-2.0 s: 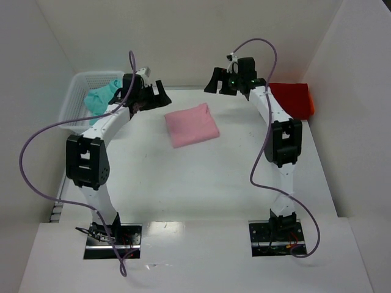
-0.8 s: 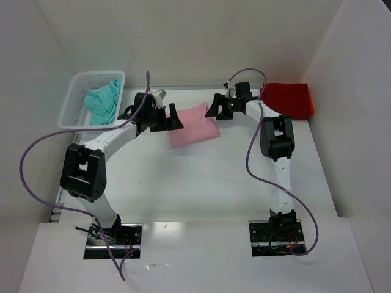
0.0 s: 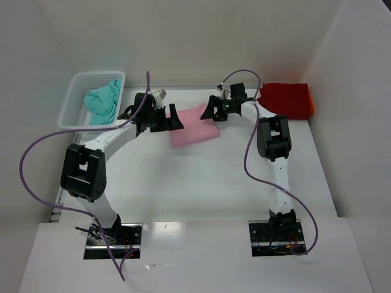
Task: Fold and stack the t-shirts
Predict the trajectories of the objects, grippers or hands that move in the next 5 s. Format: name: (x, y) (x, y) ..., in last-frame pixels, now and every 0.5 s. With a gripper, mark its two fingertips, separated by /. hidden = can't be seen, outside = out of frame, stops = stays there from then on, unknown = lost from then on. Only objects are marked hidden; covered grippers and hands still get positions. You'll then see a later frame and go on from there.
folded pink t-shirt: (192, 126) (190, 127) (206, 121) (231, 111) (255, 101) (266, 98) (277, 96) (282, 96) (285, 98) stops
right gripper: (201, 118)/(214, 120) (204, 123)/(208, 123) (219, 115)/(222, 116) (242, 102)/(245, 103) (265, 90)/(267, 91) (276, 88)/(279, 90) (287, 87)/(290, 89) (294, 89)/(296, 90) (296, 92)/(299, 94) (289, 87)/(298, 90) (277, 84)/(289, 88)

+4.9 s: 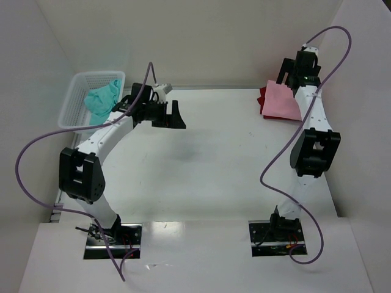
left gripper: (186, 128)/(175, 101) (184, 126)/(171, 100) (183, 127)/(170, 101) (185, 129)/(173, 103) (184, 128)/(172, 102) (183, 125)/(168, 98) (183, 129)/(169, 102) (183, 130)/(169, 103) (183, 130)/(169, 103) (174, 121)/(160, 98) (152, 113)/(139, 89)
right gripper: (277, 83)/(289, 87) (277, 92)/(288, 97) (278, 94)/(287, 98) (280, 87)/(288, 93) (276, 83)/(287, 89) (266, 74)/(278, 80) (258, 81)/(269, 86) (255, 78)/(266, 83) (255, 76)/(266, 81) (262, 79)/(274, 85) (259, 92)/(274, 101)

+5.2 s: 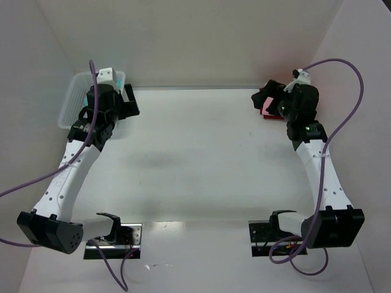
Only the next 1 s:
left gripper: (139, 113)/(128, 84) (129, 119)/(124, 109) (139, 114)/(128, 93)
right gripper: (252, 100)/(268, 112) (242, 110)/(252, 120) (243, 104)/(258, 114)

